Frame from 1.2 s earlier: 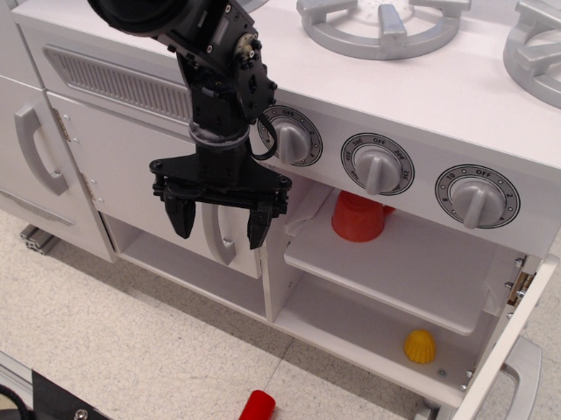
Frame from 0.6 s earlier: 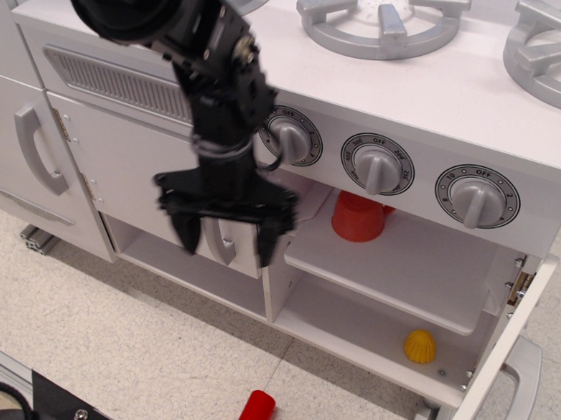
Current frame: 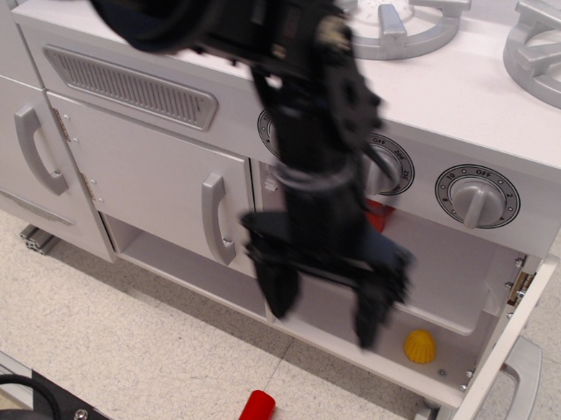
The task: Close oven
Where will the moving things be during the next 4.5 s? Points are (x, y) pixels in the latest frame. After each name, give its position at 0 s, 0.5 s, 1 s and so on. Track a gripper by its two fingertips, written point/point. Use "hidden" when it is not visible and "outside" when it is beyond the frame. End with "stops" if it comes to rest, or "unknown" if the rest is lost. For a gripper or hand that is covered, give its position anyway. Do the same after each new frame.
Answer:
white oven door with window and grey handle: (498, 385) (498, 385) (493, 388) (461, 394) (388, 384) (375, 370) (373, 367) (372, 364) (368, 339) (372, 310)
black two-finger gripper: (280, 317)/(366, 346) (351, 387)/(447, 418) (359, 418)/(455, 418) (327, 408)/(414, 416) (289, 332)/(369, 359) (287, 329)/(371, 358) (285, 378)/(370, 408) (277, 389)/(355, 410) (279, 332)/(352, 353) (283, 293)/(352, 307)

